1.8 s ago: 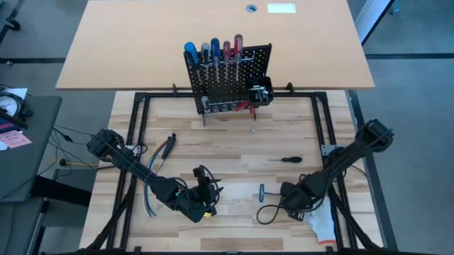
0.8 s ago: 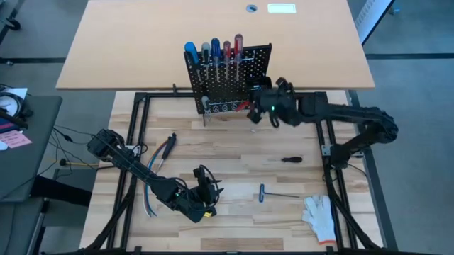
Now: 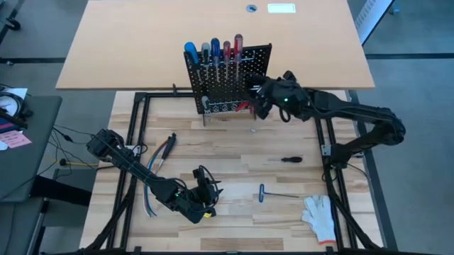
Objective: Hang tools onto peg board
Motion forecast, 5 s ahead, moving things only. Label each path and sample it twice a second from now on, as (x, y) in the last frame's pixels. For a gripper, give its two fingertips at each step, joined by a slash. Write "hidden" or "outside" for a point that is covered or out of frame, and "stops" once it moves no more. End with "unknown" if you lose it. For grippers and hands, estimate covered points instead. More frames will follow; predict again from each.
blue T-handle hex key: (277, 194) (277, 194) (277, 194) (277, 194) (276, 194) (245, 181) (245, 183) (245, 182) (245, 181) (246, 181) (243, 178)
robot's left gripper: (221, 182)/(223, 189) (221, 182)/(223, 189) (221, 184)/(223, 191) (221, 185)/(223, 192) (223, 183)/(225, 190) (224, 181)/(226, 187) (225, 179)/(227, 185) (229, 180)/(229, 180) stops
robot's right gripper: (255, 93)/(264, 83) (254, 96)/(262, 84) (259, 141)/(262, 126) (279, 200)/(280, 187) (262, 194)/(263, 188) (233, 178)/(233, 175) (247, 190)/(249, 180) (267, 190)/(269, 184) stops

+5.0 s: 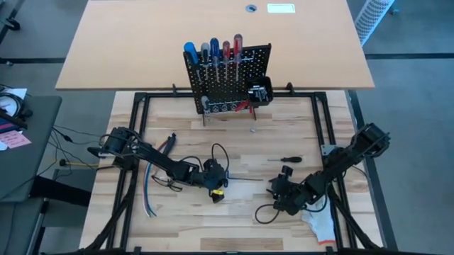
blue T-handle hex key: (243, 178) (242, 175) (241, 173) (240, 172) (241, 171) (243, 171) (243, 170) (243, 166) stops
robot's left gripper: (228, 180)/(228, 180) (227, 176)/(227, 176) (228, 174)/(228, 174) (225, 172)/(225, 172) (224, 173)/(224, 173) (223, 175)/(223, 175) (224, 173)/(224, 173) (215, 166)/(215, 166) (221, 164)/(221, 165) (229, 160)/(229, 160) (227, 162)/(227, 162)
robot's right gripper: (267, 190)/(269, 182) (267, 190)/(268, 182) (266, 190)/(268, 183) (266, 190)/(267, 182) (264, 183)/(266, 176) (260, 176)/(261, 169) (262, 170)/(262, 170) (259, 167)/(259, 167) (258, 168)/(258, 167) (257, 170)/(257, 168) (258, 174)/(258, 171)

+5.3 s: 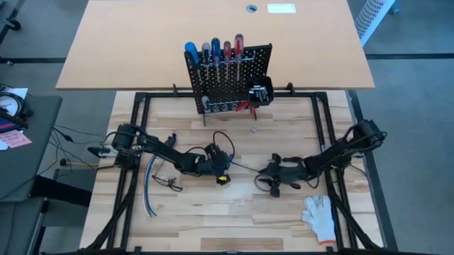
blue T-handle hex key: (246, 166) (246, 166) (246, 166) (245, 167) (242, 167) (242, 159) (245, 138) (248, 116) (250, 93) (252, 70) (252, 65)
robot's left gripper: (225, 163)/(225, 163) (224, 163)/(224, 163) (225, 164)/(225, 164) (225, 164)/(225, 164) (226, 160)/(226, 160) (221, 154)/(221, 154) (209, 153)/(209, 153) (208, 164)/(208, 164) stops
robot's right gripper: (258, 179)/(258, 172) (258, 178)/(258, 172) (261, 171)/(263, 165) (261, 172)/(261, 171) (259, 173)/(259, 173) (256, 172)/(256, 172) (259, 166)/(259, 166) (261, 125)/(261, 125) (257, 90)/(257, 90) stops

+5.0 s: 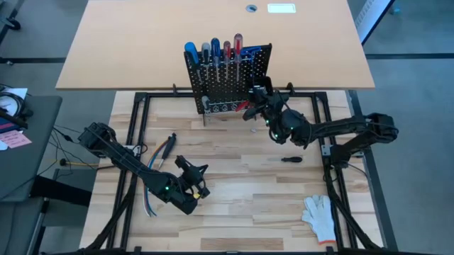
blue T-handle hex key: (252, 65) (248, 66) (249, 66) (247, 67) (246, 72) (249, 76) (248, 74) stops
robot's left gripper: (208, 166)/(208, 166) (208, 166)/(208, 166) (208, 166)/(208, 166) (208, 166)/(208, 166) (208, 166)/(208, 166) (208, 166)/(208, 166) (208, 166)/(208, 166) (208, 166)/(208, 166) (208, 167)/(208, 167) (206, 167)/(206, 167) (191, 149)/(197, 153)
robot's right gripper: (254, 88)/(254, 88) (251, 88)/(251, 88) (250, 87)/(250, 87) (247, 87)/(247, 87) (244, 89)/(249, 86) (249, 90)/(257, 85) (245, 93)/(254, 88) (241, 95)/(250, 88) (252, 113)/(260, 101) (263, 191)/(263, 178) (253, 205)/(253, 194)

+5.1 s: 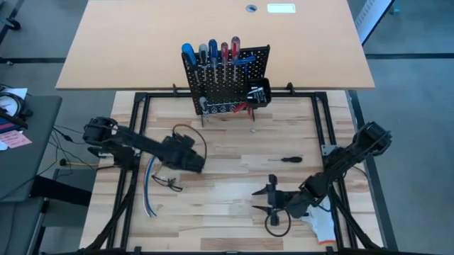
large black-handled screwdriver: (166, 153) (166, 153) (166, 153) (175, 147) (198, 163) (217, 177) (218, 172) (220, 163) (217, 123) (216, 106) (215, 101)
robot's left gripper: (183, 144)/(190, 149) (169, 140)/(178, 146) (169, 149)/(177, 152) (180, 140)/(184, 143) (207, 160)/(209, 165) (219, 175)/(220, 181) (221, 175)/(222, 182) (213, 172)/(215, 182) (205, 168)/(210, 178) stops
robot's right gripper: (252, 206)/(252, 195) (252, 207)/(252, 196) (252, 206)/(252, 195) (253, 205)/(254, 193) (241, 197)/(242, 186) (228, 177)/(229, 162) (216, 185)/(215, 172) (216, 164)/(216, 157) (212, 113)/(215, 107) (212, 105)/(215, 99) (213, 102)/(216, 97)

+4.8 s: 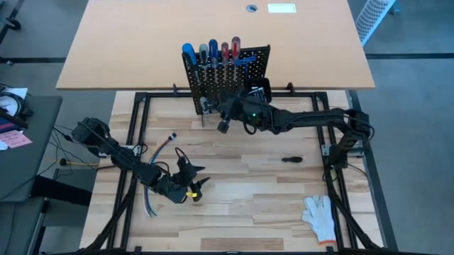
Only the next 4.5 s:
small black screwdriver: (287, 159) (287, 159) (287, 159) (287, 159) (287, 159) hidden (287, 159) hidden hidden (217, 198)
robot's left gripper: (206, 168)/(210, 177) (206, 168)/(210, 177) (206, 168)/(210, 177) (206, 168)/(210, 177) (206, 168)/(210, 178) (206, 169)/(210, 178) (206, 169)/(211, 178) (206, 169)/(211, 178) (213, 174)/(215, 183) (220, 183)/(221, 193)
robot's right gripper: (212, 105)/(215, 99) (211, 105)/(213, 100) (211, 105)/(215, 98) (209, 108)/(215, 99) (222, 126)/(226, 115) (276, 163)/(278, 152) (299, 162)/(304, 152) (294, 170)/(296, 162) (251, 187)/(251, 182) (224, 198)/(223, 193)

